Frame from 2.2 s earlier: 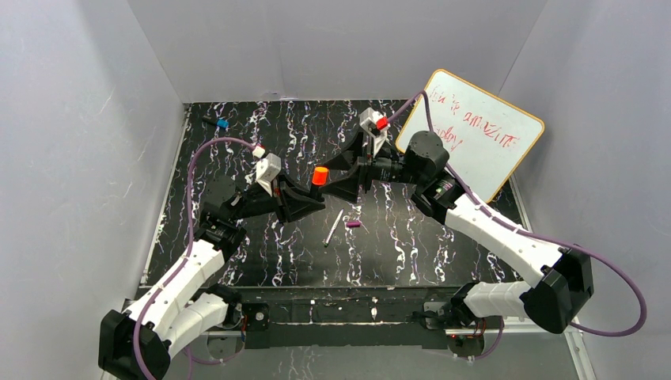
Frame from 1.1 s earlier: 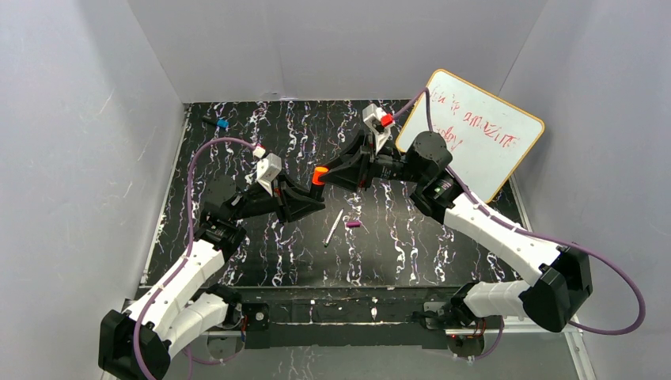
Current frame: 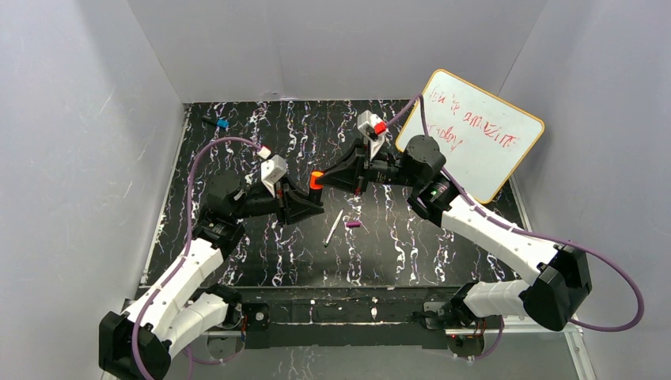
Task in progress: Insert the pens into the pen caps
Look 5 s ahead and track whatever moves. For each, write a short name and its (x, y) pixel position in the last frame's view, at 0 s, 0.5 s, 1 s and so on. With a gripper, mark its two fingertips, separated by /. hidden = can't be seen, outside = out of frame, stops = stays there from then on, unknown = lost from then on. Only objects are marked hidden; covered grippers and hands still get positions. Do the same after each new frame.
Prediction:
robot's right gripper: (316, 178)/(316, 177) (317, 181)/(317, 180) (315, 180)/(315, 179) (312, 180)/(312, 179) (311, 182)/(311, 181) (311, 187)/(311, 185) (310, 187)/(310, 185) stops

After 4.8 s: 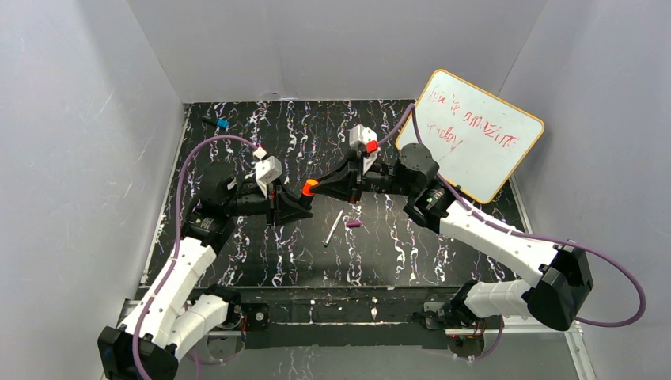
black highlighter with orange cap: (305, 197) (304, 198) (304, 198) (304, 197) (304, 195) (303, 194) (301, 188) (295, 173) (285, 158) (264, 160) hidden
robot's left gripper: (311, 208)/(311, 210) (310, 208)/(310, 210) (309, 208)/(310, 210) (309, 208)/(310, 210) (311, 205)/(311, 208) (310, 206)/(310, 209) (303, 188)/(303, 191) (304, 184)/(305, 186) (282, 162)/(284, 163) (268, 181)/(271, 181) (270, 205)/(273, 205)
robot's right gripper: (309, 191)/(309, 190) (308, 192)/(308, 190) (308, 193)/(308, 191) (308, 194)/(308, 192) (306, 192)/(306, 191) (304, 194)/(304, 192) (323, 268)/(324, 253) (326, 251)/(333, 223) (328, 226)/(344, 199) (337, 227)/(353, 200) (339, 232)/(355, 204)

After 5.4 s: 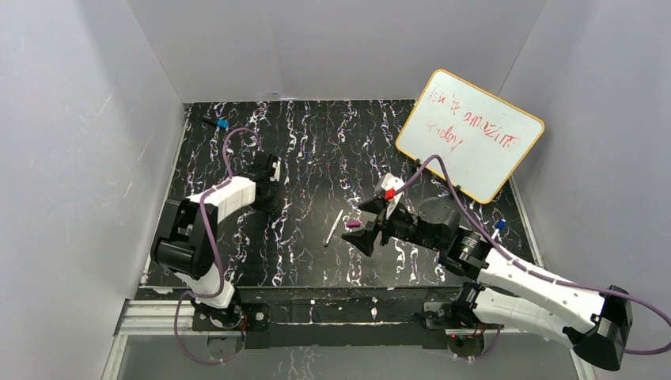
thin white pen: (333, 229) (333, 229) (333, 229) (333, 229) hidden hidden hidden (343, 200) stops
robot's left gripper: (269, 210)/(272, 210) (266, 202)/(270, 202) (267, 200)/(275, 200) (311, 194)/(320, 197) (325, 225)/(334, 228) (325, 229)/(333, 232) (334, 232)/(335, 232) (321, 220)/(322, 220) (339, 199)/(339, 199) (334, 201)/(334, 201) (339, 204)/(339, 204)
robot's right gripper: (342, 234)/(358, 207) (345, 237)/(361, 210) (346, 239)/(362, 212) (352, 225)/(373, 201) (365, 210)/(390, 190) (371, 209)/(397, 191) (373, 208)/(399, 191) (373, 209)/(399, 192) (347, 224)/(365, 203) (351, 200)/(358, 180) (342, 197)/(346, 180)

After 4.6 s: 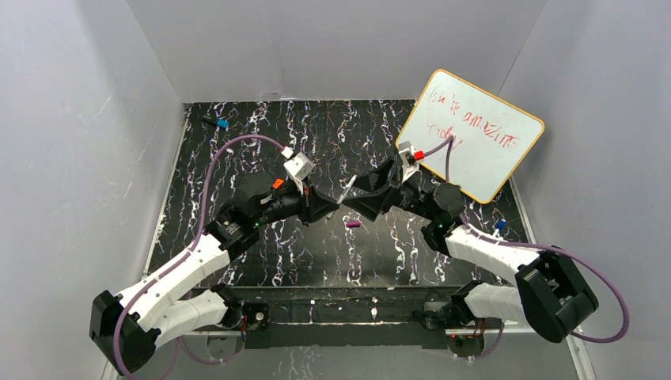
thin white pen: (342, 197) (342, 197) (341, 194) (337, 195) (335, 196) (324, 200) hidden hidden hidden hidden hidden
robot's left gripper: (338, 204)/(339, 204) (339, 204)/(339, 204) (341, 205)/(345, 210) (345, 212)/(347, 217) (345, 215)/(345, 216) (334, 218)/(335, 218) (291, 200)/(292, 201) (282, 199)/(283, 199) stops
robot's right gripper: (343, 198)/(348, 180) (338, 187)/(338, 187) (335, 189)/(335, 188) (328, 191)/(328, 190) (327, 192)/(327, 192) (341, 177)/(357, 166) (357, 170)/(380, 180) (337, 168)/(350, 195) (351, 202)/(355, 218) (354, 215)/(357, 228) (355, 216)/(358, 227)

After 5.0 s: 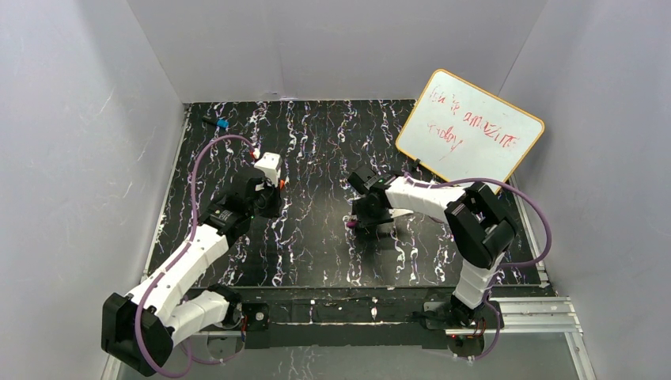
thin white pen: hidden hidden hidden hidden (298, 193) (315, 198) (313, 198) (311, 196) (309, 198) (303, 200) (304, 201)
magenta pen cap: (353, 224) (353, 224) (352, 223) hidden (332, 139) (321, 152) (312, 163) (314, 162) (315, 161) (311, 168) (311, 170)
robot's left gripper: (280, 201)/(281, 201) (280, 201)/(282, 201) (281, 201)/(282, 201) (284, 202)/(285, 202) (318, 207)/(318, 207) (327, 213)/(327, 213) (325, 212)/(326, 212) (324, 210)/(324, 211) (323, 210)/(323, 211) (321, 214)/(321, 215) (317, 210)/(318, 211)
robot's right gripper: (355, 215)/(358, 226) (353, 217)/(356, 226) (351, 223)/(351, 224) (348, 175)/(348, 175) (329, 145)/(329, 145) (316, 158)/(317, 158) (312, 163)/(312, 162) (314, 162)/(314, 162) (315, 161)/(316, 160) (314, 164)/(314, 164) (309, 173)/(309, 172)

